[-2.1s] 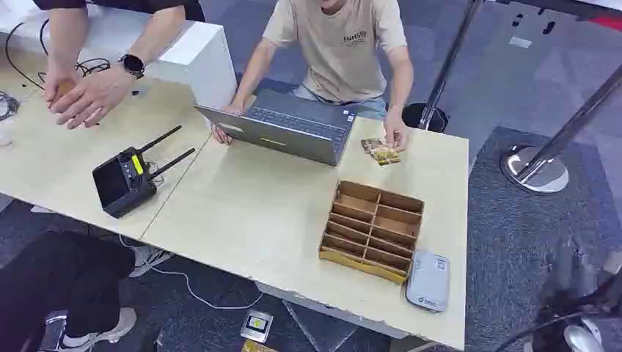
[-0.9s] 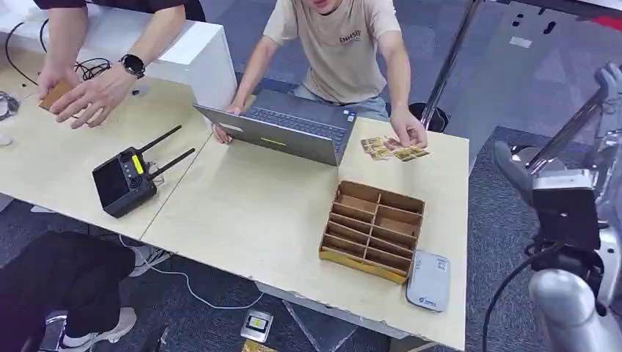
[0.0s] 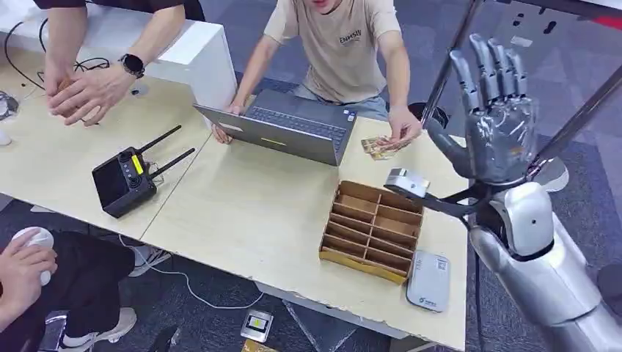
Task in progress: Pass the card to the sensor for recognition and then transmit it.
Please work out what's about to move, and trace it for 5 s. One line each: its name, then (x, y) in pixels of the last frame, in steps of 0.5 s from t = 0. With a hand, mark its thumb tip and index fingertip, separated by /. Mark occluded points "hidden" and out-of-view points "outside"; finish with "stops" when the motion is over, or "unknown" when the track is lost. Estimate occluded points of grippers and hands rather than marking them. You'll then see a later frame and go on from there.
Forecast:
yellow picture card: (391, 144) (400, 139) (406, 145) (407, 150) (414, 152) (422, 167) (428, 204) (435, 241) (441, 270) (447, 289) (450, 294)
white handheld controller: (35, 251) (53, 264) (52, 268) (52, 268) hidden hidden hidden hidden hidden hidden hidden
robot hand: (431, 124)/(455, 54) (417, 137)/(412, 81) (418, 150)/(409, 102) (420, 152)/(413, 130) (428, 153)/(425, 140) (435, 169)/(435, 158) (438, 207)/(440, 194) (441, 245)/(444, 231) (444, 275)/(446, 260) (447, 293)/(445, 279) (451, 298)/(447, 283)
seated person's right hand (as seen in image): (395, 139)/(391, 148) (402, 134)/(406, 142) (402, 140)/(409, 146) (400, 145)/(407, 150) (379, 136)/(386, 148) (365, 130)/(371, 147) (368, 136)/(373, 149) (372, 141)/(375, 151) (373, 144)/(375, 152) (371, 145)/(374, 153) (369, 144)/(368, 153)
operator's hand: (35, 232)/(53, 253) (55, 244)/(69, 265) (58, 252)/(69, 270) (58, 251)/(68, 270) outside outside outside outside outside outside outside

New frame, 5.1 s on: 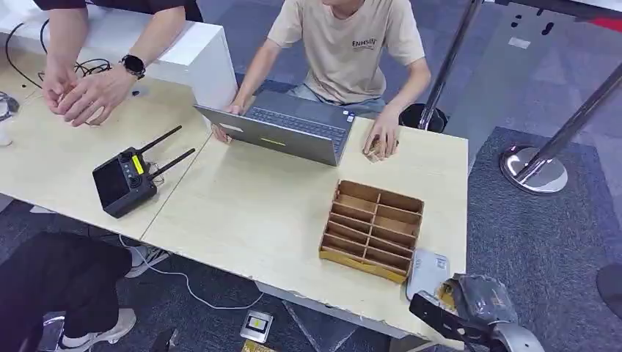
yellow picture card: (450, 295) (463, 288) (477, 272) (491, 215) (505, 158) (491, 105) (446, 69) (440, 89) (446, 99) (431, 111) (383, 139)
brown cardboard piece: (70, 96) (69, 95) (69, 94) (73, 97) (77, 100) (79, 104) (77, 108) (76, 108) (74, 100) (82, 99) (86, 99)
white handheld controller: hidden hidden hidden hidden hidden (31, 223) (64, 219) (69, 226) (64, 232) (48, 231) hidden
robot hand: (452, 299)/(448, 283) (464, 293)/(462, 277) (478, 277)/(477, 261) (500, 221)/(494, 204) (521, 166)/(511, 148) (510, 113)/(500, 92) (458, 78)/(453, 54) (447, 95)/(439, 77) (453, 107)/(447, 77) (453, 120)/(469, 55) (458, 115)/(504, 47)
seated person's right hand (as seen in image): (368, 144)/(366, 153) (374, 141)/(380, 151) (379, 138)/(390, 150) (378, 138)/(387, 150) (377, 139)/(385, 150) (384, 131)/(386, 145) (405, 108)/(403, 130) (435, 78)/(443, 115) (439, 87)/(438, 116) (429, 104)/(430, 120) (391, 132)/(390, 143)
seated person's left hand (as seen in image): (236, 118)/(228, 142) (236, 118)/(227, 141) (236, 118)/(226, 140) (236, 118)/(227, 140) (236, 118)/(228, 141) (236, 118)/(228, 140) (236, 118)/(226, 139) (236, 118)/(226, 139) (236, 118)/(226, 139) (236, 118)/(226, 139) (241, 103)/(232, 123)
bystander's right hand (as seen in image, with watch): (70, 86)/(57, 111) (68, 79)/(55, 100) (68, 75)/(56, 92) (75, 79)/(69, 100) (83, 83)/(82, 109) (88, 86)/(88, 115) (89, 88)/(86, 118) (92, 89)/(91, 120) (95, 87)/(96, 114) (102, 93)/(99, 122) (103, 91)/(99, 117)
bystander's left hand (as seen in image): (68, 88)/(51, 108) (70, 85)/(55, 104) (71, 83)/(60, 102) (70, 87)/(70, 107) (69, 91)/(80, 113) (69, 94)/(85, 117) (70, 95)/(83, 121) (62, 96)/(81, 123) (50, 86)/(82, 116) (60, 86)/(93, 115) (68, 82)/(93, 114)
operator's hand: outside outside outside outside outside (34, 210)/(48, 228) (71, 204)/(76, 224) (76, 210)/(80, 232) (72, 216)/(77, 238) (55, 217)/(64, 239) outside

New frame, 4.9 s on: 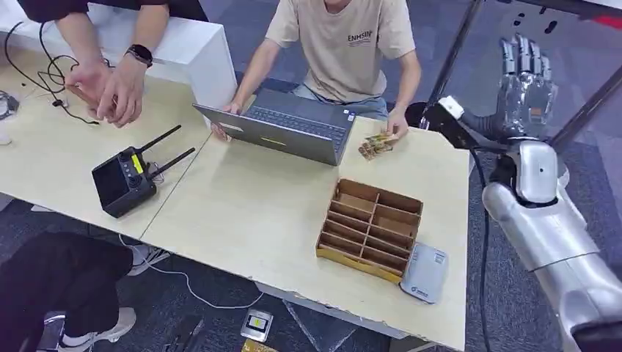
yellow picture card: (382, 140) (388, 135) (385, 133) (386, 133) (390, 135) (389, 133) (385, 133) (390, 134) (392, 128) (381, 132) (376, 131)
brown cardboard piece: (86, 98) (89, 100) (91, 98) (93, 96) (95, 96) (97, 97) (99, 100) (93, 103) (94, 101) (98, 97) (106, 95)
robot hand: (457, 113)/(504, 41) (461, 124)/(502, 70) (445, 183)/(507, 103) (435, 210)/(509, 120) (426, 220)/(495, 128) (423, 227)/(486, 134) (441, 233)/(478, 137) (484, 236)/(474, 139) (459, 237)/(472, 141) (458, 243)/(466, 142) (491, 253)/(450, 143)
seated person's left hand (as seen in image): (236, 118)/(226, 139) (260, 47)/(253, 58) outside outside (266, 42)/(259, 46) outside outside (258, 84)/(251, 91) (246, 98)/(241, 105) stops
bystander's right hand (as seen in image, with watch): (104, 91)/(100, 118) (100, 90)/(95, 116) (98, 88)/(89, 110) (96, 85)/(87, 107) (96, 84)/(86, 107) (90, 81)/(98, 114) (82, 78)/(113, 121) (88, 76)/(110, 115) (89, 76)/(109, 115) (83, 77)/(108, 115) (90, 78)/(114, 114)

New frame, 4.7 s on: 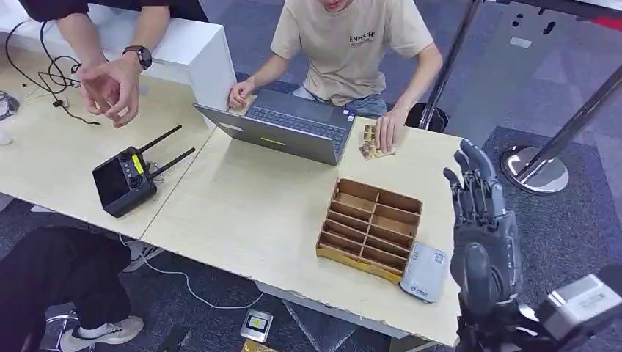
yellow picture card: (372, 135) (378, 128) (384, 178) (387, 215) (388, 233) (390, 243) stops
yellow picture card: (376, 148) (376, 148) (376, 148) (376, 148) (376, 148) (376, 148) (377, 149) (380, 158) (382, 163) stops
robot hand: (474, 246)/(464, 142) (502, 258)/(441, 143) (498, 263)/(441, 149) (507, 262)/(448, 150) (524, 257)/(458, 147) (517, 263)/(455, 150) (486, 273)/(448, 153) (433, 265)/(450, 147) (398, 259)/(450, 145) (388, 256)/(447, 148) (391, 253)/(449, 150)
seated person's right hand (as seen in image): (378, 131)/(382, 148) (380, 127)/(384, 139) (390, 174)/(393, 186) (390, 210)/(399, 221) (383, 231)/(398, 240) (382, 228)/(395, 237) (380, 191)/(392, 202) (376, 167)/(383, 179) (376, 155)/(381, 166) (382, 159)/(389, 170) (383, 159)/(390, 170)
bystander's right hand (as seen in image, with watch): (82, 77)/(108, 115) (95, 79)/(118, 114) (96, 82)/(115, 111) (97, 86)/(112, 110) (100, 89)/(111, 110) (103, 92)/(112, 111) (105, 94)/(115, 112) (104, 94)/(115, 114) (102, 95)/(113, 115) (98, 96)/(107, 116) (95, 91)/(101, 116)

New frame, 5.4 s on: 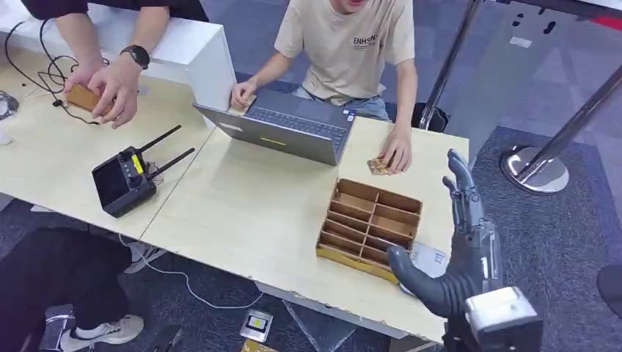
brown cardboard piece: (84, 98) (90, 100) (93, 98) (100, 95) (106, 97) stops
white handheld controller: hidden hidden hidden hidden hidden (6, 314) (8, 318) (11, 323) (14, 328) (16, 329) (19, 329)
robot hand: (394, 250)/(451, 152) (398, 246)/(461, 147) (390, 241)/(463, 150) (385, 239)/(458, 152) (378, 237)/(441, 160) (376, 240)/(428, 176) (377, 244)/(422, 190) (379, 246)/(423, 196) (380, 247)/(426, 202) (385, 248)/(416, 215) (388, 250)/(405, 229)
bystander's right hand (as seen in image, with watch): (91, 87)/(95, 116) (95, 92)/(95, 114) (91, 90)/(93, 110) (88, 83)/(108, 110) (97, 85)/(116, 105) (100, 86)/(123, 105) stops
bystander's left hand (as seen in image): (67, 89)/(92, 112) (71, 88)/(94, 113) (74, 89)/(95, 115) (74, 91)/(95, 114) (78, 87)/(95, 113) (81, 86)/(96, 112) stops
operator's hand: outside outside outside outside outside (2, 317)/(17, 329) (2, 317)/(20, 331) (3, 319)/(25, 335) (6, 323)/(29, 338) (9, 324)/(31, 338) (12, 324)/(33, 340)

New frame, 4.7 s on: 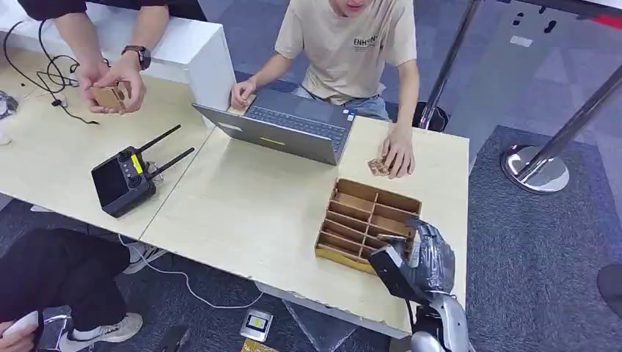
yellow picture card: (392, 238) (390, 240) (388, 233) (388, 230) (388, 230) (388, 229) (389, 234) (388, 190) (388, 163) stops
yellow picture card: hidden (363, 259) (336, 320) (326, 345) stops
robot hand: (388, 248)/(408, 222) (388, 251)/(403, 234) (390, 246)/(402, 228) (398, 238)/(433, 201) (407, 228)/(465, 169) (379, 218)/(431, 151) (364, 236)/(395, 165) (360, 244)/(392, 175) (359, 249)/(394, 183) (364, 250)/(401, 189) (379, 253)/(398, 198)
seated person's right hand (as seen in image): (382, 156)/(385, 169) (382, 156)/(385, 169) (382, 156)/(385, 169) (383, 156)/(385, 169) (381, 158)/(384, 169) (386, 202)/(390, 217) (384, 234)/(393, 240) (393, 191)/(399, 204) (399, 167)/(405, 183) (401, 179)/(409, 194) (403, 196)/(414, 210)
operator's hand: (10, 324)/(32, 338) (14, 325)/(34, 340) (5, 327)/(20, 342) outside outside outside outside outside outside outside outside

